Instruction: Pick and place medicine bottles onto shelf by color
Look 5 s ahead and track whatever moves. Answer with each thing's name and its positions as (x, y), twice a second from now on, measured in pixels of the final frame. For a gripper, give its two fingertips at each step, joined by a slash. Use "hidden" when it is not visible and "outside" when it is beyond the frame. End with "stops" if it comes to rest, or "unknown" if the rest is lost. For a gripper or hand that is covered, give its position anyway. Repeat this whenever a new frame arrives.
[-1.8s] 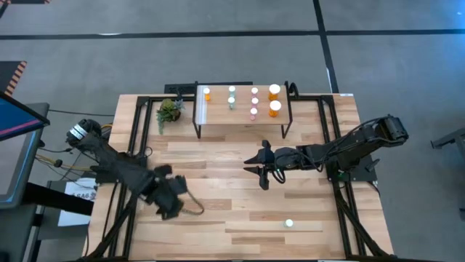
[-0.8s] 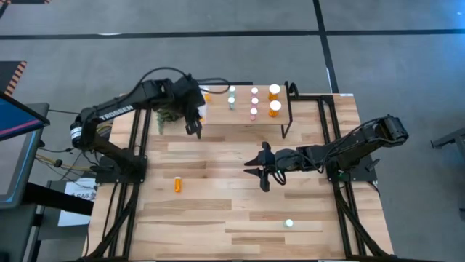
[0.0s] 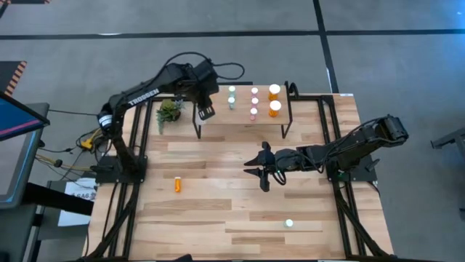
robot's left gripper: (207, 101)/(209, 106) (206, 98)/(208, 102) (206, 100)/(208, 104) (207, 101)/(210, 105) (206, 101)/(209, 106) (206, 101)/(209, 107) (202, 96)/(207, 105) (194, 114)/(198, 126) (188, 167)/(192, 177) (204, 178)/(207, 190) (219, 180)/(215, 195)
robot's right gripper: (244, 171)/(244, 165) (244, 171)/(244, 165) (243, 170)/(244, 164) (243, 170)/(244, 164) (243, 170)/(244, 164) (243, 170)/(244, 164) (243, 170)/(244, 164) (243, 170)/(244, 164) (244, 170)/(244, 164) (249, 177)/(249, 171) (263, 200)/(264, 194)

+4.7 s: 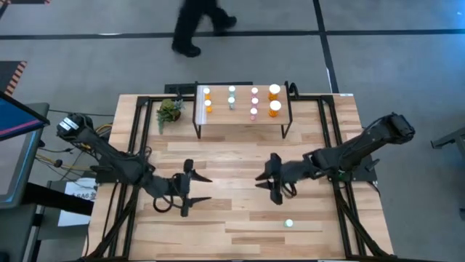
robot's left gripper: (212, 181)/(212, 196) (225, 173)/(220, 188) (235, 164)/(230, 179) (233, 160)/(228, 175) (227, 162)/(221, 177) (227, 163)/(221, 178) (228, 163)/(222, 178) (228, 163)/(221, 178) (228, 163)/(221, 178) (227, 164)/(221, 179) (229, 158)/(225, 173)
robot's right gripper: (254, 184)/(255, 179) (272, 210)/(273, 204) (285, 224)/(287, 218) (283, 225)/(288, 214) (290, 233)/(294, 221) (286, 228)/(291, 216) (286, 224)/(289, 217) (286, 230)/(289, 222) (287, 231)/(290, 223) (289, 232)/(293, 226) (284, 227)/(286, 222)

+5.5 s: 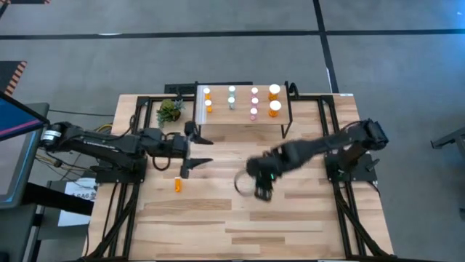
green medicine bottle: hidden hidden (233, 113) hidden hidden hidden (229, 135) hidden hidden hidden (226, 159)
robot's left gripper: (215, 143)/(214, 158) (197, 136)/(197, 150) (199, 138)/(199, 151) (199, 138)/(199, 151) (199, 138)/(199, 151) (199, 138)/(199, 151) (208, 141)/(209, 154) (221, 147)/(221, 160) (224, 154)/(224, 164) stops
robot's right gripper: (258, 191)/(259, 185) (241, 132)/(243, 126) (233, 118)/(236, 112) (232, 119)/(235, 113) (231, 123)/(233, 117) (232, 120)/(235, 114) (233, 136)/(234, 129) (228, 160)/(229, 152) (227, 165)/(227, 158) (227, 166)/(227, 158) (236, 167)/(239, 155)

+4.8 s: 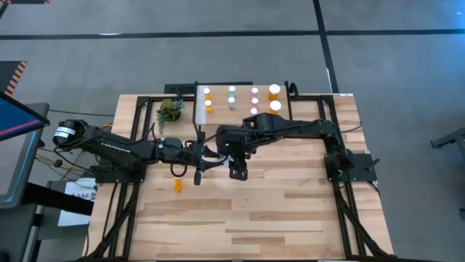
green medicine bottle: (226, 159) (225, 158) (217, 164) (225, 168) (232, 170) (233, 167) (233, 167) (231, 165) (231, 163) stops
robot's left gripper: (224, 158)/(224, 162) (225, 158)/(224, 163) (219, 165)/(217, 170) (228, 169)/(227, 174) (234, 169)/(234, 174) (235, 167)/(235, 172) (235, 166)/(235, 171) (235, 161)/(235, 170) (226, 156)/(227, 167) (225, 156)/(227, 166) (226, 160)/(226, 165)
robot's right gripper: (229, 168)/(231, 157) (243, 164)/(245, 149) (240, 183)/(241, 168) (232, 175)/(234, 160) (230, 173)/(231, 159) (230, 171)/(231, 160) (230, 170)/(230, 163) (229, 170)/(229, 163) (227, 166)/(228, 160) stops

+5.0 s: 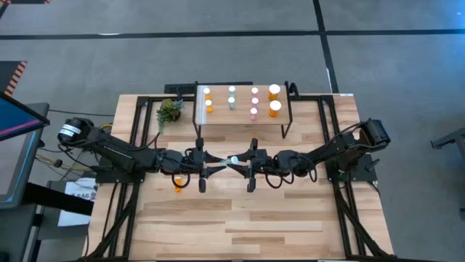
green medicine bottle: (230, 162) (230, 162) (229, 162) (229, 162) (229, 162) (231, 163) (234, 167) (238, 182) (229, 186) (230, 187) hidden
robot's left gripper: (226, 160)/(226, 165) (226, 161)/(227, 164) (226, 156)/(227, 165) (226, 156)/(227, 166) (226, 158)/(227, 164) (227, 160)/(228, 164) (235, 162)/(235, 166) (237, 165)/(237, 167) (233, 176)/(233, 180) (232, 186)/(229, 195) (237, 192)/(233, 200)
robot's right gripper: (228, 166)/(228, 160) (228, 166)/(228, 160) (228, 168)/(228, 161) (228, 168)/(228, 161) (227, 168)/(228, 161) (228, 167)/(228, 160) (229, 169)/(229, 159) (228, 171)/(228, 161) (244, 175)/(245, 166) (254, 179)/(256, 170) (267, 182)/(269, 173)

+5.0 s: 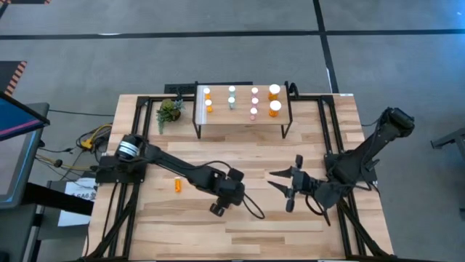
green medicine bottle: hidden hidden hidden hidden hidden hidden hidden (248, 144) (235, 117) (229, 114) (227, 111)
robot's left gripper: (237, 192)/(233, 200) (237, 186)/(233, 194) (237, 187)/(232, 194) (234, 186)/(230, 193) (234, 185)/(229, 192) (233, 187)/(230, 192) (242, 181)/(240, 186) (253, 140)/(255, 146) (239, 112)/(243, 116) (230, 109)/(234, 113) (228, 106)/(232, 110)
robot's right gripper: (267, 182)/(269, 173) (269, 182)/(271, 173) (269, 181)/(271, 173) (269, 181)/(271, 173) (269, 181)/(271, 174) (269, 181)/(271, 174) (276, 182)/(278, 175) (284, 182)/(286, 175) (284, 182)/(286, 175) (284, 182)/(286, 175) (282, 179)/(284, 172)

